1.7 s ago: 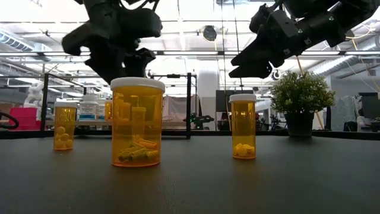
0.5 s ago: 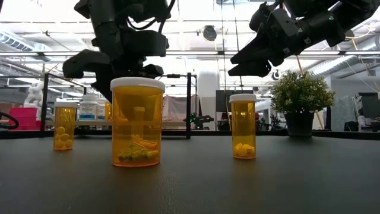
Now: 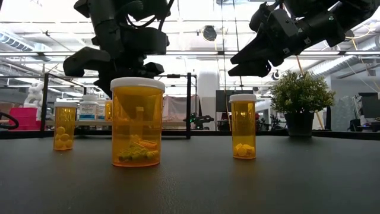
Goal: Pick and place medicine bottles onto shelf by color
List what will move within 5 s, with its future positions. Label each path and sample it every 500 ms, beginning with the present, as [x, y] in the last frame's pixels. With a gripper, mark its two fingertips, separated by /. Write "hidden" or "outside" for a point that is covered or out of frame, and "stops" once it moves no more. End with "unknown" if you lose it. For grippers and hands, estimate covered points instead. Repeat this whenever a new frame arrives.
small amber pill bottle: [138, 124] [145, 99] [151, 78] [153, 67] [148, 72] [144, 83] [141, 97] [139, 109] [139, 113] stops
left gripper: [134, 114]/[145, 113] [141, 92]/[151, 91] [148, 73]/[155, 72] [154, 61]/[158, 59] [149, 68]/[151, 66] [145, 80]/[147, 78] [141, 93]/[145, 91] [138, 104]/[142, 103] [138, 106]/[143, 105] [138, 99]/[144, 98] [138, 91]/[146, 91]

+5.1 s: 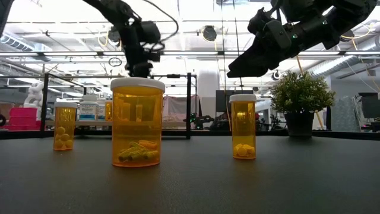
left gripper: [138, 90]/[146, 89] [145, 70]/[149, 68] [134, 61]/[137, 59] [129, 43]/[133, 40] [116, 34]/[120, 31] [115, 41]/[118, 38] [126, 34]/[130, 30] [128, 33]/[131, 29] [130, 31]/[133, 27] [132, 29]/[136, 24] [135, 25]/[139, 20]
right gripper: [229, 66]/[227, 75] [229, 67]/[227, 76] [227, 45]/[224, 60] [261, 0]/[243, 2] [275, 41]/[256, 22] [255, 95]/[249, 68] [259, 137]/[240, 127] [258, 151]/[239, 145] [251, 153]/[233, 147] [243, 154]/[227, 149] [237, 156]/[223, 150]

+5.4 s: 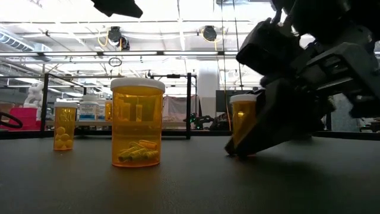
slim amber bottle with white cap: [245, 126] [235, 86] [231, 88] [227, 90] [225, 90] [225, 89] [224, 88] [223, 86] [223, 84] [220, 87] [218, 77]
left gripper: [138, 18]/[142, 14] [161, 21]/[164, 15] [184, 42]/[189, 33] [207, 62]/[214, 51] [218, 72]/[225, 60] [220, 73]/[227, 63] [222, 74]/[229, 67] [225, 74]/[230, 67] [226, 72]/[232, 65] [223, 74]/[229, 68] [220, 63]/[226, 58]
right gripper: [238, 155]/[226, 150] [222, 108]/[217, 109] [219, 110]/[215, 109] [215, 111]/[213, 109] [213, 111]/[211, 109] [212, 110]/[211, 108] [212, 109]/[210, 107] [210, 106]/[209, 105] [209, 104]/[208, 103] [210, 99]/[208, 102] [206, 90]/[205, 96]

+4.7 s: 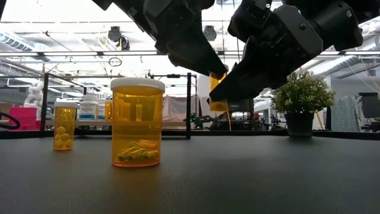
slim amber bottle with white cap: [218, 88] [217, 69] [215, 56] [211, 61] [207, 66] [206, 67] [204, 69] [205, 72] [205, 73] [205, 73] [202, 72]
left gripper: [221, 75]/[227, 70] [220, 55]/[225, 50] [217, 40]/[222, 34] [208, 43]/[215, 33] [199, 46]/[208, 32] [201, 26]/[203, 43] [194, 21]/[198, 42] [197, 43]/[195, 56] [199, 59]/[194, 64] stops
right gripper: [210, 96]/[208, 102] [204, 85]/[203, 92] [199, 78]/[199, 85] [202, 83]/[201, 89] [205, 88]/[204, 94] [205, 89]/[204, 95] [203, 90]/[202, 96] [204, 93]/[203, 99] [204, 94]/[204, 100] [204, 94]/[203, 100] [199, 87]/[201, 95]

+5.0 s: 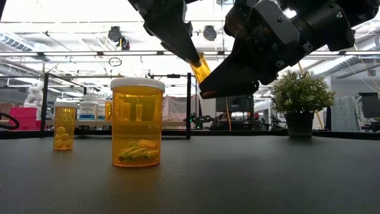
slim amber bottle with white cap: [202, 72] [172, 51] [145, 47] [133, 69] [133, 91] [134, 105] [134, 109] [132, 111] stops
left gripper: [198, 62]/[195, 65] [166, 41]/[168, 44] [141, 39]/[145, 40] [131, 64]/[134, 62] [130, 86]/[134, 84] [131, 100]/[135, 99] [131, 103]/[135, 102] [130, 106]/[135, 105] [128, 108]/[137, 106] [130, 96]/[139, 95] [138, 74]/[143, 72]
right gripper: [199, 87]/[201, 95] [203, 93]/[205, 102] [205, 96]/[207, 105] [205, 95]/[206, 105] [207, 96]/[208, 106] [210, 98]/[210, 107] [213, 97]/[211, 106] stops

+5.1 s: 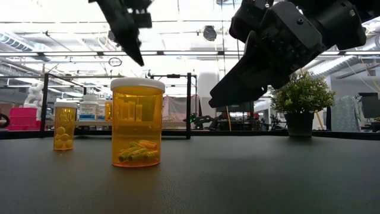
left gripper: [141, 67]/[144, 65] [116, 43]/[122, 42] [122, 48]/[127, 46] [118, 42]/[123, 40] [107, 41]/[114, 38] [108, 33]/[125, 30] [131, 41]/[142, 37] [151, 32]/[158, 26] [125, 24]/[132, 18] [114, 34]/[137, 31] [108, 48]/[152, 49]
right gripper: [210, 93]/[209, 104] [207, 86]/[207, 100] [207, 71]/[203, 91] [201, 73]/[198, 91] [195, 70]/[194, 86] [190, 73]/[190, 87] [188, 75]/[188, 87] [199, 70]/[195, 86] [202, 70]/[197, 88] [203, 74]/[199, 90] [204, 78]/[200, 92]

